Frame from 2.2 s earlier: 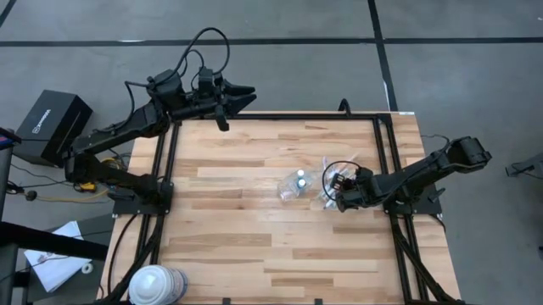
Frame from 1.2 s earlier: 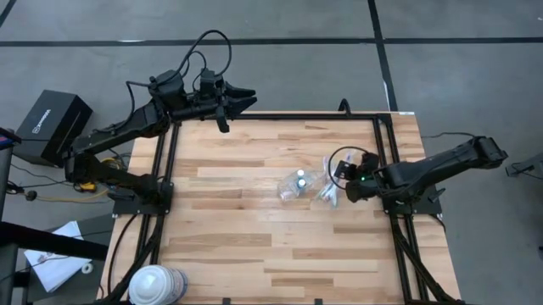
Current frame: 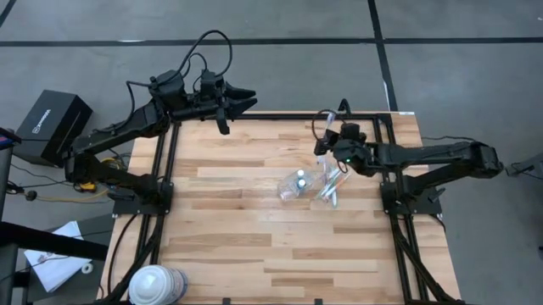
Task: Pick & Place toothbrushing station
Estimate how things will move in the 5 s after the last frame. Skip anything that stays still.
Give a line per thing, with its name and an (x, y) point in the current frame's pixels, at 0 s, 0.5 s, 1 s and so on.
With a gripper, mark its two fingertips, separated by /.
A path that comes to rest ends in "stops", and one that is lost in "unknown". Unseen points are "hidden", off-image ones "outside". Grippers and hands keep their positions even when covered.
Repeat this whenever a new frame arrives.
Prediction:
purple toothbrush: (325, 139) (317, 142) (314, 149) (311, 164) (310, 166) stops
robot's left gripper: (255, 93)/(256, 100) (254, 92)/(256, 98) (254, 91)/(255, 97) (254, 91)/(255, 97) (255, 93)/(256, 99) (255, 94)/(257, 100) (255, 95)/(257, 101) (256, 95)/(257, 101) (259, 114)/(261, 119) (259, 119)/(261, 124) (258, 118)/(261, 123)
robot's right gripper: (327, 130)/(327, 130) (317, 137)/(317, 137) (315, 141)/(315, 141) (316, 153)/(316, 153) (315, 168)/(315, 168) (305, 174)/(313, 171) (315, 149)/(321, 145) (322, 169)/(326, 169) (341, 190)/(348, 192) (343, 181)/(352, 185) (340, 180)/(347, 184)

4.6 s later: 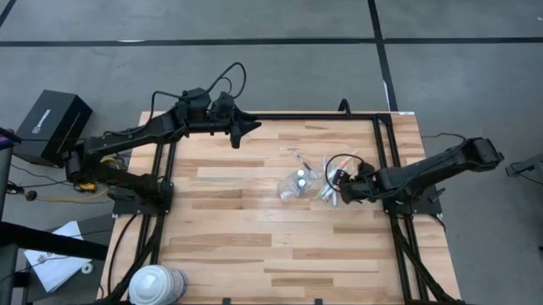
light blue toothbrush: (339, 177) (339, 177) (339, 176) (338, 176) (337, 176) (336, 175) (338, 174) (339, 166) (344, 158) (341, 152) (330, 144)
mint green toothbrush: (329, 184) (329, 184) (329, 184) (329, 184) (328, 184) (328, 184) (328, 182) (330, 179) (331, 171) (331, 164) (331, 164)
robot's right gripper: (340, 182)/(348, 186) (340, 179)/(347, 184) (341, 177)/(347, 181) (337, 177)/(341, 181) (339, 180)/(339, 180) (334, 183)/(334, 183) (336, 177)/(336, 177) (340, 160)/(340, 160) (347, 154)/(347, 154) (343, 147)/(343, 147) (329, 138)/(329, 138)

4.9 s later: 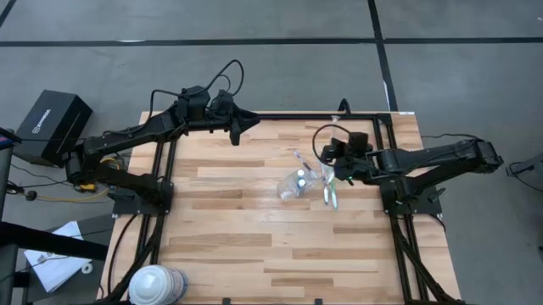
light blue toothbrush: (332, 142) (321, 151) (310, 160) (310, 166) (312, 169) stops
robot's left gripper: (257, 115)/(259, 120) (256, 114)/(259, 119) (252, 105)/(255, 110) (250, 101)/(253, 105) (250, 101)/(253, 105) (250, 101)/(253, 106) (246, 112)/(250, 117) (236, 127)/(241, 133) (243, 140)/(248, 145) (253, 133)/(258, 138) (257, 128)/(261, 133)
robot's right gripper: (333, 138)/(333, 138) (316, 146)/(316, 146) (310, 152)/(310, 152) (312, 167)/(312, 167) (316, 177)/(316, 177) (312, 183)/(319, 182) (322, 165)/(329, 163) (350, 138)/(354, 134) (355, 140)/(361, 135) (356, 145)/(363, 144) (330, 154)/(339, 152)

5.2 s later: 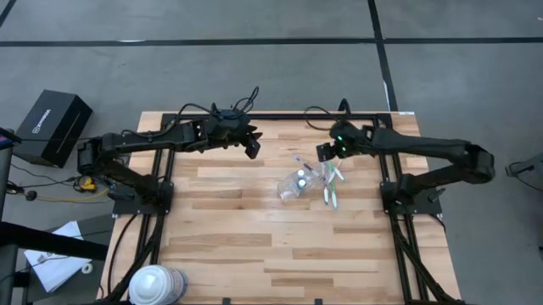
robot's right gripper: (321, 151)/(330, 150) (321, 150)/(331, 147) (320, 153)/(329, 150) (316, 162)/(324, 159) (320, 150)/(328, 148) (321, 161)/(329, 159) (326, 157)/(327, 157) (323, 150)/(323, 150) (318, 151)/(325, 150) (318, 150)/(325, 148) (317, 157)/(323, 156)

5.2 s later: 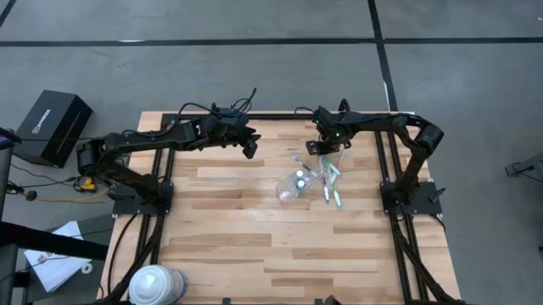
mint green toothbrush: (329, 161) (327, 159) (324, 149) (316, 120) (320, 142) (317, 154) (312, 160) (313, 168) stops
robot's right gripper: (318, 154)/(323, 154) (317, 152)/(320, 151) (313, 142)/(313, 142) (311, 104)/(311, 104) (322, 136)/(322, 136) (318, 147)/(318, 147) (310, 154)/(310, 154) (312, 162)/(312, 162) (315, 168)/(315, 168) (310, 172)/(316, 171) (316, 165)/(322, 164)

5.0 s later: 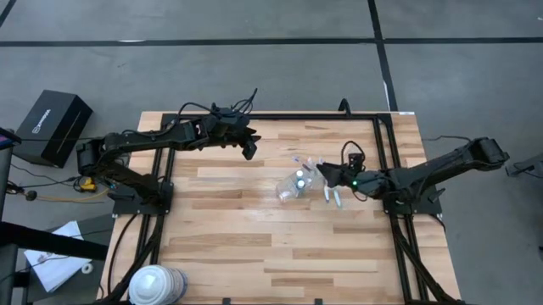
orange toothbrush: (338, 168) (338, 168) (338, 168) (338, 168) (338, 168) (337, 167) (336, 166) (334, 160) (328, 141) (315, 118) (296, 109)
robot's left gripper: (256, 132)/(260, 136) (264, 140)/(267, 144) (281, 139)/(284, 143) (279, 129)/(283, 133) (267, 112)/(270, 115) (264, 110)/(267, 114) (263, 110)/(266, 113) (263, 110)/(266, 113) (264, 111)/(267, 114) (275, 101)/(276, 103) (273, 95)/(272, 99)
robot's right gripper: (317, 165)/(323, 164) (330, 150)/(335, 150) (344, 148)/(350, 149) (347, 159)/(355, 162) (335, 159)/(343, 162) (336, 161)/(343, 164) (342, 157)/(347, 158) (340, 154)/(340, 155) (329, 137)/(329, 137) (315, 117)/(315, 117) (295, 109)/(295, 109)

